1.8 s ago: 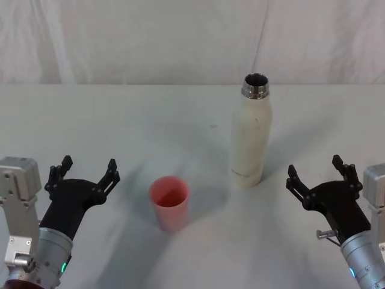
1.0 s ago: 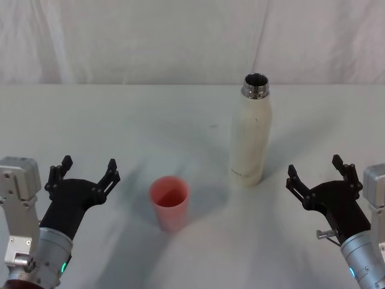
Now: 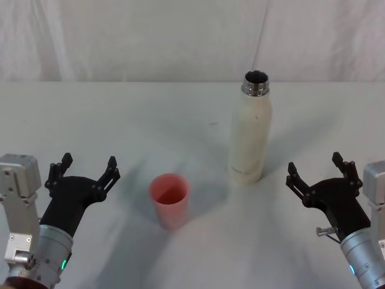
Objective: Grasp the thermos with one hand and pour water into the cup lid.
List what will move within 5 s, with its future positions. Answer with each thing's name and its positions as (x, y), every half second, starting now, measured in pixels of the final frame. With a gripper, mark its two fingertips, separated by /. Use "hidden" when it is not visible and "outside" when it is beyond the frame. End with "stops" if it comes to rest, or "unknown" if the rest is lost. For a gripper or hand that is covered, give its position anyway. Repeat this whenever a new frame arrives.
robot's right gripper: (290, 162)/(333, 153) (276, 153)/(315, 142) (261, 149)/(298, 136) (252, 146)/(289, 134) (243, 142)/(278, 129) (237, 139)/(272, 126) (233, 136)/(267, 123) (231, 135)/(265, 123) (232, 136)/(266, 123) (232, 133)/(265, 121) (229, 131)/(261, 118)

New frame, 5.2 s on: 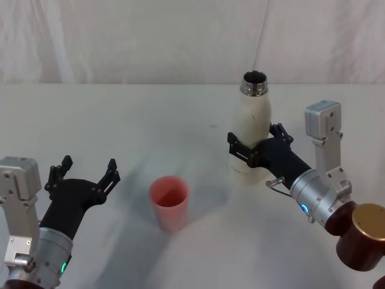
cream thermos bottle: (250, 130) (252, 131) (252, 129) (252, 128) (252, 128) (253, 118) (254, 116) (254, 116) (254, 116) (254, 114) (254, 110)
robot's right gripper: (228, 131)/(260, 118) (229, 130)/(261, 118) (229, 130)/(262, 118) (229, 130)/(261, 118) (229, 130)/(260, 119) (229, 120)/(261, 107) (230, 117)/(262, 104) (230, 118)/(262, 104) (230, 117)/(262, 104) (230, 117)/(262, 104) (230, 115)/(262, 97)

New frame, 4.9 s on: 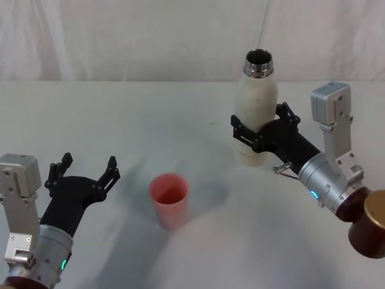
cream thermos bottle: (256, 110) (247, 111) (240, 113) (241, 122) (242, 130) (239, 133) (237, 137) (236, 138) (232, 141) stops
robot's right gripper: (231, 115)/(264, 99) (223, 117)/(255, 92) (217, 129)/(245, 97) (222, 136)/(246, 103) (223, 144)/(242, 110) (223, 149)/(237, 115) (221, 153)/(231, 119) (221, 156)/(228, 122) (218, 160)/(223, 126) stops

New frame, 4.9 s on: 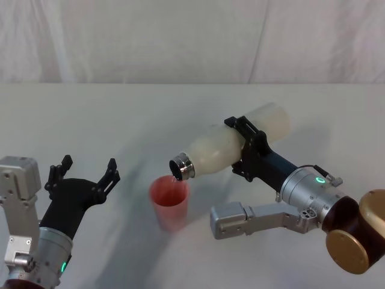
cream thermos bottle: (231, 142) (231, 139) (233, 134) (233, 133) (233, 131) (233, 130) (232, 132) (232, 132) (232, 131) (238, 125) (245, 118)
robot's right gripper: (219, 158)/(221, 125) (219, 155)/(221, 122) (221, 150)/(223, 117) (221, 147)/(222, 114) (220, 148)/(223, 114) (220, 149)/(225, 115) (217, 150)/(226, 115) (216, 150)/(225, 115) (217, 146)/(230, 109) (220, 140)/(239, 103) (228, 129)/(256, 96)

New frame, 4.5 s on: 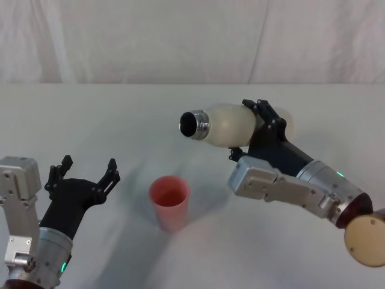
cream thermos bottle: (238, 125) (245, 118) (252, 111) (258, 105) (261, 106) (263, 110) (263, 114) (257, 114) (252, 116) (250, 120) (249, 123)
robot's right gripper: (220, 140)/(239, 103) (228, 129)/(256, 96) (229, 124)/(260, 96) (233, 115)/(266, 94) (236, 113)/(268, 97) (240, 114)/(271, 100) (240, 114)/(271, 102) (234, 113)/(264, 101) (229, 119)/(259, 107) (227, 124)/(257, 112) (226, 126)/(255, 114)

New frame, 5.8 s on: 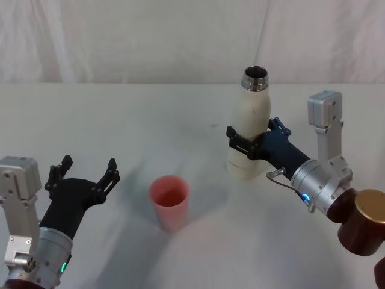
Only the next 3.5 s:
robot's right gripper: (227, 125)/(258, 113) (231, 125)/(262, 113) (235, 126)/(266, 113) (244, 130)/(276, 117) (261, 136)/(296, 123) (276, 146)/(314, 134) (278, 158)/(318, 145) (269, 171)/(308, 159)

